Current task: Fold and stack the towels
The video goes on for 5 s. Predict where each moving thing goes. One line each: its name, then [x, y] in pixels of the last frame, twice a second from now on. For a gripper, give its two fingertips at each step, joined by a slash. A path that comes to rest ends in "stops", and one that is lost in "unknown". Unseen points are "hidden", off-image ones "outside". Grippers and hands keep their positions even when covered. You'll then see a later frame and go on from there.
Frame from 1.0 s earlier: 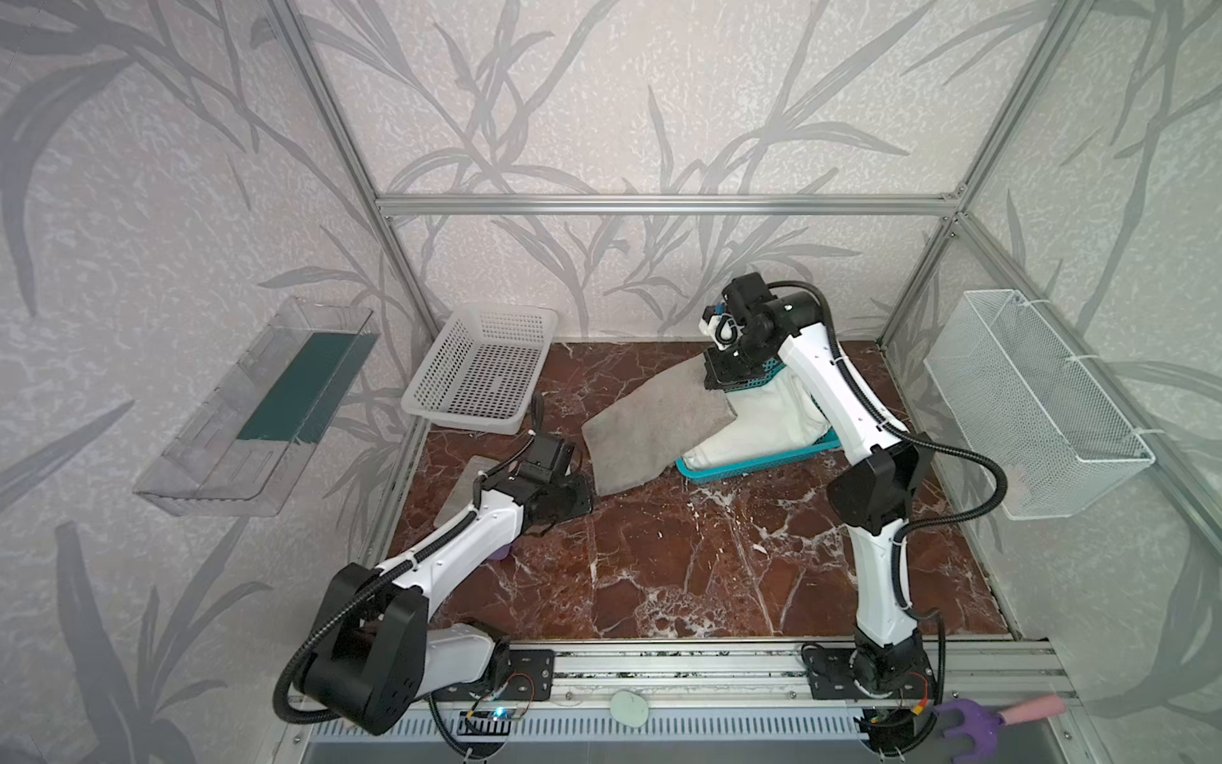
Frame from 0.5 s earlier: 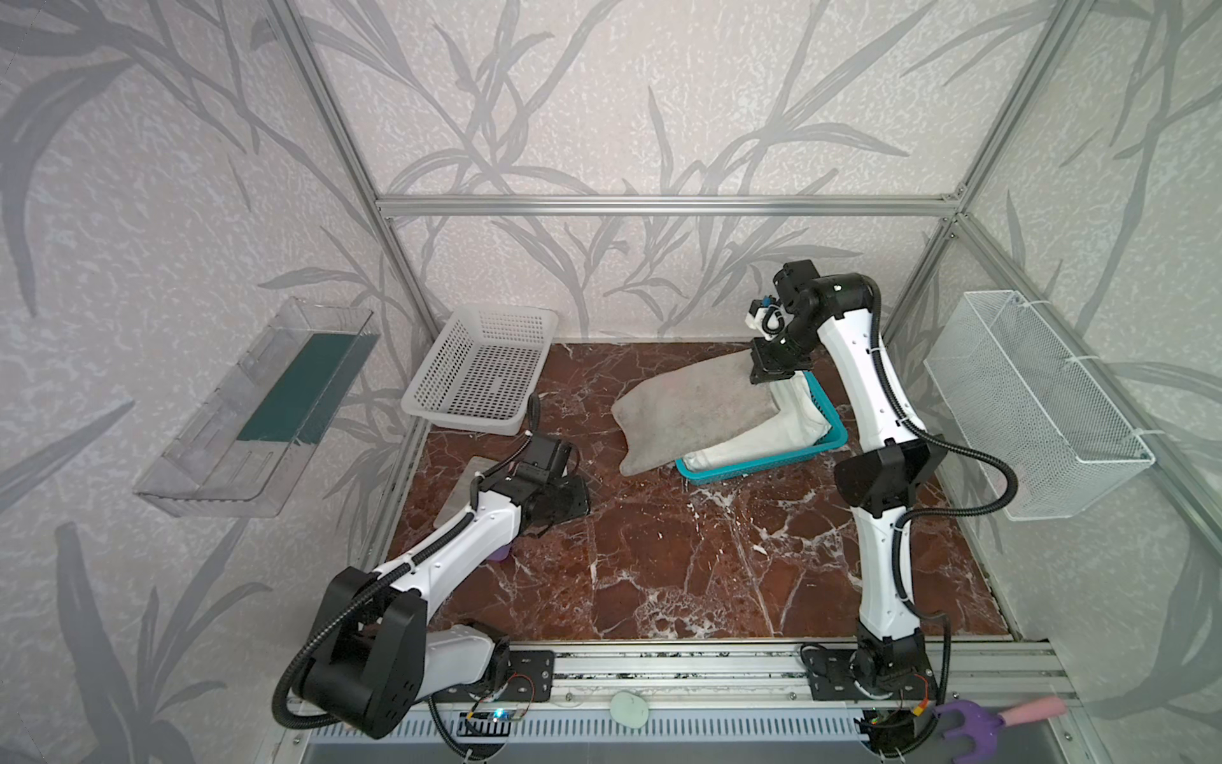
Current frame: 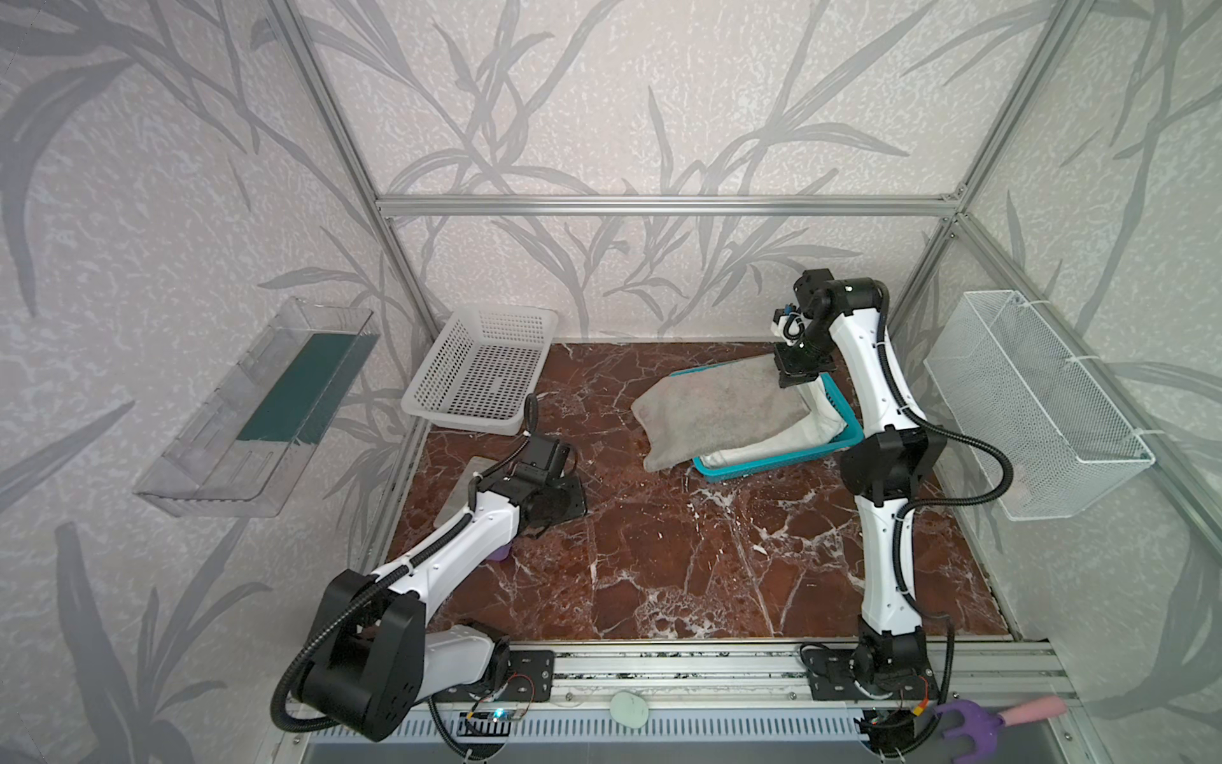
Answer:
grey towel: [716, 409] [727, 399] [748, 391] [763, 394] [777, 400] [789, 405] stops
teal plastic basket: [768, 416] [775, 415] [797, 410] stops
folded white towel: [768, 418] [775, 415] [797, 411] stops
robot's left gripper: [569, 507]/[584, 502] [569, 507]/[585, 502] [571, 502]/[587, 498] [569, 500]/[585, 495] [565, 514]/[582, 508] [570, 517]/[586, 512] [584, 476]/[599, 472] [598, 459]/[613, 456] [576, 435]/[597, 434] [501, 413]/[545, 412] [484, 460]/[528, 451]
robot's right gripper: [783, 385]/[785, 385] [785, 370]/[786, 370] [805, 352]/[806, 352] [820, 331]/[821, 330] [821, 360]/[823, 360] [832, 376]/[850, 371] [813, 323]/[841, 319] [791, 401]/[814, 400] [799, 372]/[826, 370] [826, 424]/[870, 425] [806, 480]/[854, 484]

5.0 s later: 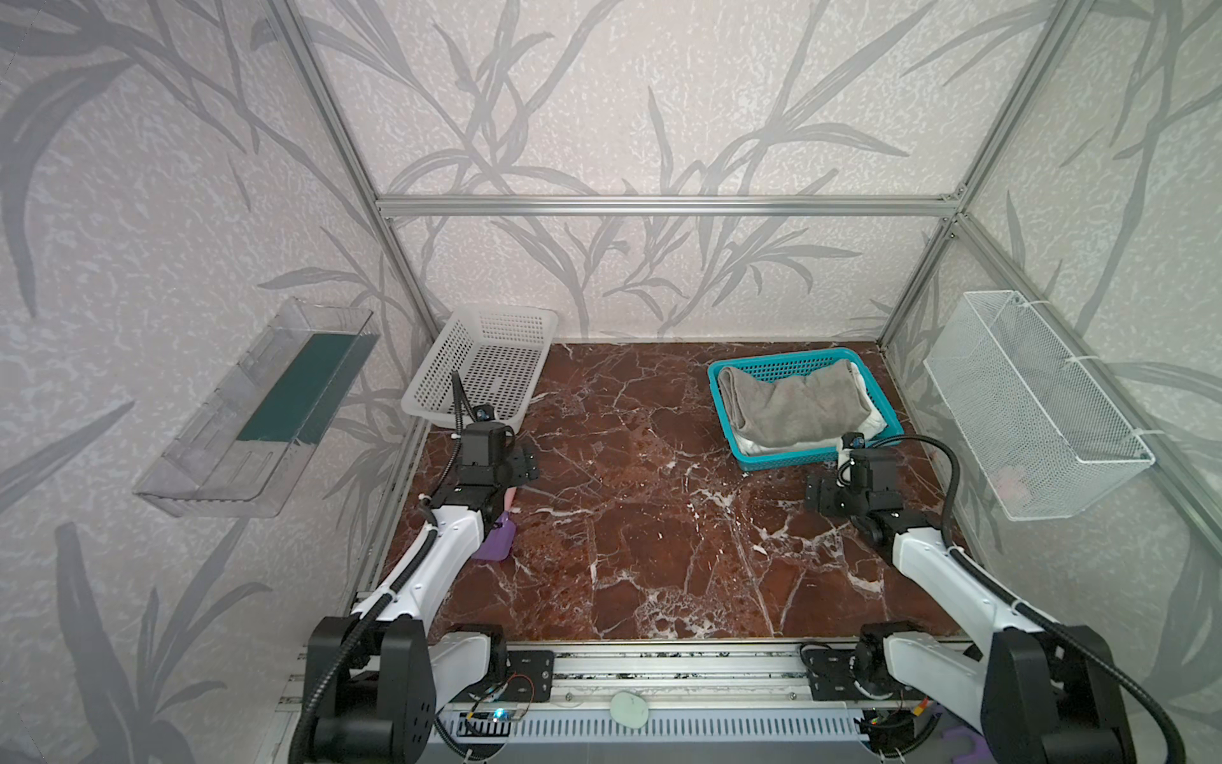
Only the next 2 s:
robot's right gripper: [807, 483]/[856, 487] [792, 455]/[838, 453] stops

